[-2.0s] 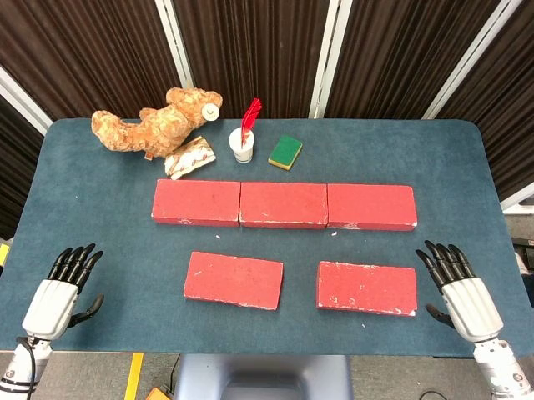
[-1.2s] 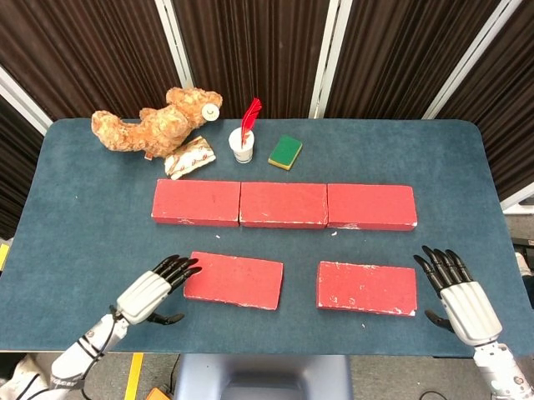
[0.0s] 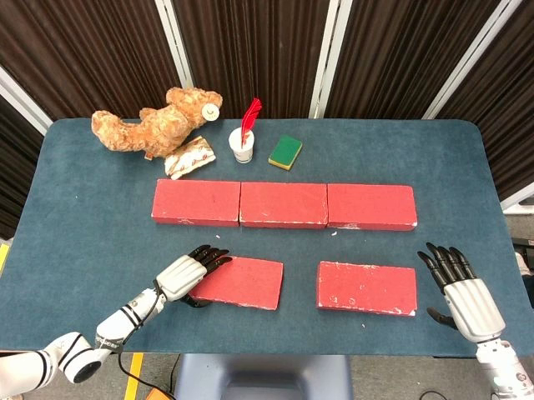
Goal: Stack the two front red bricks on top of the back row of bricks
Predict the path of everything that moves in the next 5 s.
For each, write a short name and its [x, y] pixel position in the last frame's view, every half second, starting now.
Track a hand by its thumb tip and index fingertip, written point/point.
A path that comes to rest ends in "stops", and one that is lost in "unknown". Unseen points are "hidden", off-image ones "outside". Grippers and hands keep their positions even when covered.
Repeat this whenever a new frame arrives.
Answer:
red brick: [234, 281] [236, 278] [234, 264] [228, 225] [236, 201] [242, 198] stops
left robot hand: [212, 302]/[232, 258] [212, 298]/[231, 255] [208, 287]/[226, 240] [205, 251]/[218, 200] [213, 225]/[227, 177] [220, 219]/[235, 175] [223, 219]/[238, 175] [221, 218]/[235, 174] [221, 218]/[235, 176] [220, 220]/[235, 177] [215, 229]/[232, 183]
right robot hand: [428, 308]/[418, 252] [429, 308]/[420, 251] [430, 309]/[419, 252] [433, 305]/[424, 248] [437, 299]/[431, 241] [439, 295]/[435, 238] [440, 295]/[435, 237] [440, 295]/[436, 237] [440, 295]/[436, 237] [440, 296]/[435, 238] [430, 297]/[424, 240]

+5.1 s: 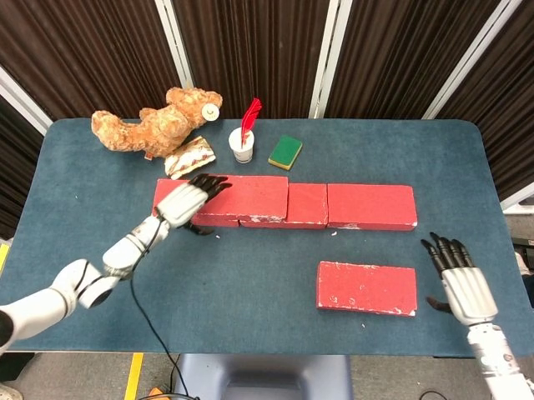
red brick with white scuffs: [366, 288] [366, 288] [366, 288] [365, 283] [368, 266] [356, 201] [361, 189] [346, 199] [336, 201] [333, 200] [331, 200]
left robot hand: [214, 231]/[232, 184] [133, 286]/[140, 238] [119, 291]/[126, 242] [118, 290]/[124, 243] [106, 292]/[108, 247] [88, 285]/[85, 240] [83, 277]/[78, 233] stops
right robot hand: [427, 298]/[421, 240] [374, 321]/[357, 265] [361, 312]/[345, 262] [358, 308]/[340, 256] [360, 292]/[341, 241] [350, 228]/[325, 177] [353, 213]/[335, 163] [340, 223]/[320, 175] [331, 225]/[310, 177] [328, 223]/[307, 176] [325, 223]/[305, 175]

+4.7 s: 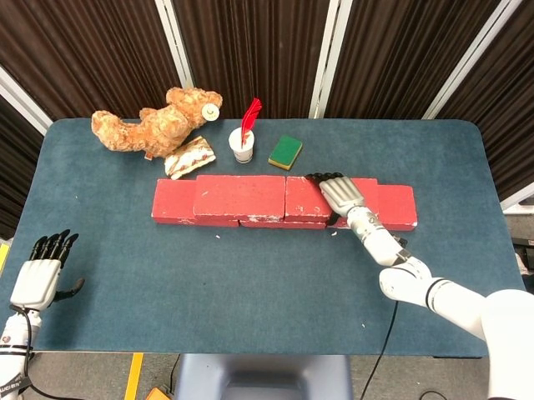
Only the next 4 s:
right robot hand: [326, 223]/[305, 176] [325, 223]/[305, 174] [325, 225]/[303, 176] [325, 225]/[305, 177] [370, 214]/[360, 157] [397, 198]/[394, 182] [385, 200]/[382, 183] [377, 202]/[374, 183] [385, 201]/[379, 181]

